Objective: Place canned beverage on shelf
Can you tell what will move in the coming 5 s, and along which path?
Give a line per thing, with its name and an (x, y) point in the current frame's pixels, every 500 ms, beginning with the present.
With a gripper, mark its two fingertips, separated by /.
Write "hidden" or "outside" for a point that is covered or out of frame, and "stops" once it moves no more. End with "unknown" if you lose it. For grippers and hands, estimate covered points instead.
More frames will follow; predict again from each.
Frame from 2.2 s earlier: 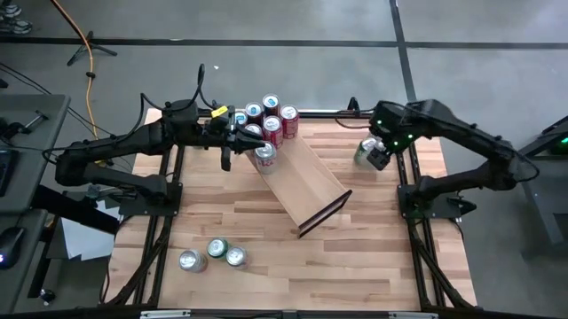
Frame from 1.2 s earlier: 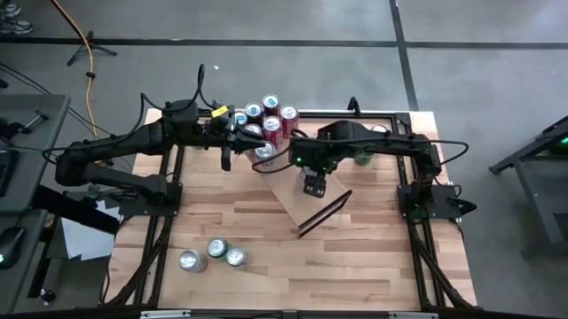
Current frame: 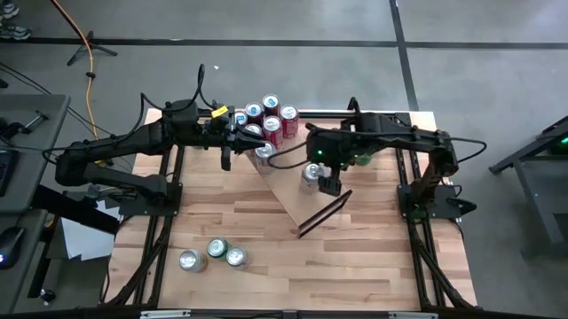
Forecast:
silver soda can with red lettering: (311, 178) (311, 178) (310, 178) (303, 174) (293, 165) (289, 158) (286, 154) (284, 151) stops
robot's left gripper: (264, 139)/(264, 139) (264, 139)/(264, 139) (264, 135)/(264, 136) (263, 141)/(263, 141) (261, 139)/(261, 139) (261, 139)/(261, 139) (261, 139)/(261, 139) (262, 139)/(262, 139) (262, 139)/(262, 139) (253, 147)/(253, 147) (247, 147)/(247, 147)
robot's right gripper: (320, 184)/(325, 161) (338, 193)/(346, 179) (325, 180)/(325, 180) (310, 188)/(310, 188) (295, 174)/(295, 174) (303, 182)/(303, 182) (298, 166)/(298, 166) (292, 155)/(292, 155) (291, 150)/(291, 150) (319, 138)/(319, 138) (324, 136)/(324, 136)

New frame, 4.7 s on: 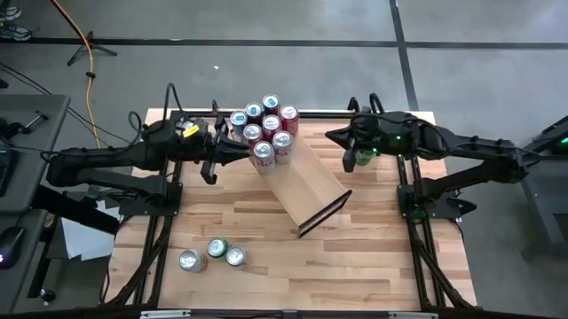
robot's left gripper: (250, 149)/(250, 149) (247, 147)/(247, 147) (248, 148)/(248, 148) (248, 148)/(248, 149) (248, 148)/(248, 148) (249, 150)/(249, 150) (247, 146)/(247, 146) (245, 133)/(245, 140) (247, 135)/(243, 157) (245, 180)/(241, 203) (236, 227)/(228, 249)

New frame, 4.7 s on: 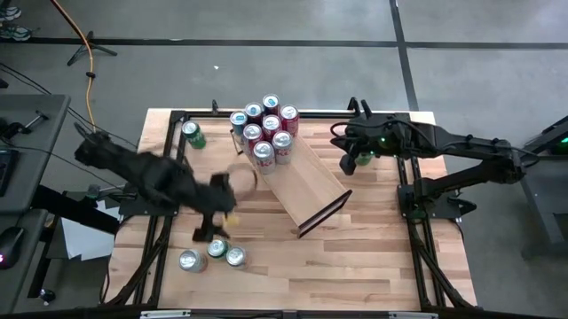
silver soda can with red lettering: (237, 258) hidden hidden hidden hidden hidden (277, 193) (282, 183) (282, 178) stops
robot's left gripper: (236, 207)/(230, 230) (241, 235)/(233, 257) (241, 240)/(232, 262) (242, 244)/(235, 265) (241, 246)/(236, 262) (238, 239)/(233, 253) (272, 171)/(271, 187) (281, 166)/(279, 181) (283, 168)/(280, 183) stops
robot's right gripper: (331, 141)/(331, 141) (334, 136)/(334, 136) (335, 138)/(335, 138) (338, 140)/(338, 140) (339, 141)/(339, 141) (334, 146)/(334, 146) (325, 146)/(325, 146) (324, 156)/(324, 156) (323, 162)/(323, 162) (316, 167)/(316, 167) (316, 167)/(316, 167)

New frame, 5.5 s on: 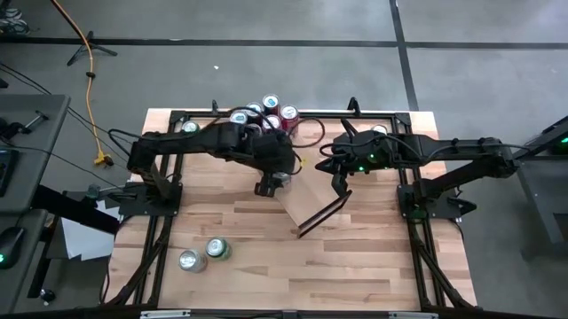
silver soda can with red lettering: (281, 176) (281, 176) (281, 176) (281, 176) (281, 175) (286, 171) (292, 168) stops
robot's left gripper: (287, 158)/(283, 179) (273, 155)/(274, 176) (263, 177)/(264, 187) (273, 192)/(273, 193) (275, 181)/(275, 181) (274, 174)/(274, 174) (282, 173)/(282, 173) (284, 179)/(284, 179) (294, 177)/(294, 177) (294, 177)/(294, 177) (289, 179)/(289, 179)
robot's right gripper: (316, 167)/(316, 167) (308, 166)/(308, 166) (300, 171)/(300, 171) (292, 166)/(292, 166) (288, 166)/(288, 166) (298, 170)/(298, 170) (301, 184)/(301, 184) (310, 155)/(310, 155) (304, 146)/(304, 146) (299, 154)/(299, 154) (303, 166)/(303, 166)

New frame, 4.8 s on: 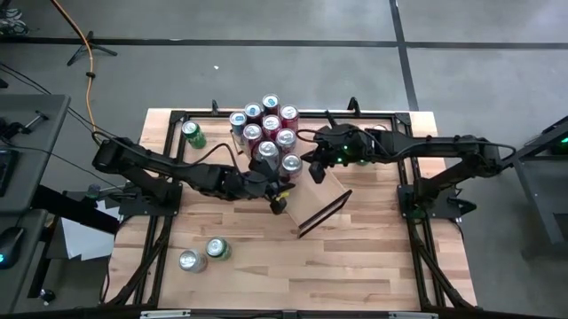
silver soda can with red lettering: (291, 168) (294, 165) (296, 162) (297, 160) (299, 157) (304, 153) (307, 146) (307, 146) stops
robot's left gripper: (290, 179)/(290, 179) (286, 175)/(286, 175) (293, 175)/(293, 175) (254, 157)/(254, 157) (239, 147)/(239, 147) (242, 154)/(242, 154) stops
robot's right gripper: (301, 161)/(301, 161) (308, 176)/(308, 176) (299, 185)/(299, 185) (282, 178)/(282, 178) (290, 166)/(290, 166) (294, 162)/(294, 162) (294, 156)/(294, 156) (314, 171)/(314, 171) (309, 156)/(309, 156) (303, 151)/(303, 151) (319, 156)/(319, 156)

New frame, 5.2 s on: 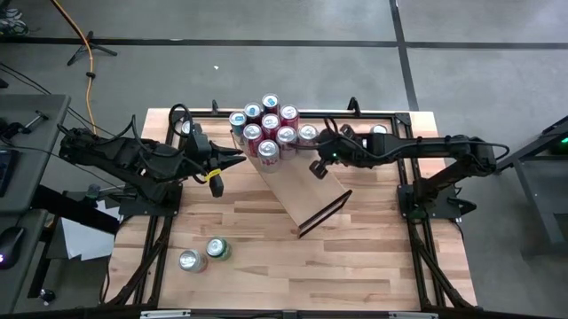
robot's left gripper: (242, 151)/(242, 151) (241, 149)/(241, 149) (242, 160)/(242, 160) (228, 144)/(228, 144) (227, 142)/(227, 142) (227, 142)/(227, 142) (226, 141)/(226, 141) (226, 141)/(226, 141) (226, 140)/(226, 140) (222, 125)/(222, 125) (194, 94)/(207, 98)
robot's right gripper: (316, 148)/(316, 148) (311, 141)/(311, 141) (325, 130)/(325, 130) (319, 114)/(319, 114) (313, 125)/(313, 125) (310, 126)/(310, 126) (302, 113)/(302, 113) (297, 112)/(297, 112) (296, 113)/(296, 113) (313, 92)/(313, 92) (327, 100)/(327, 100)

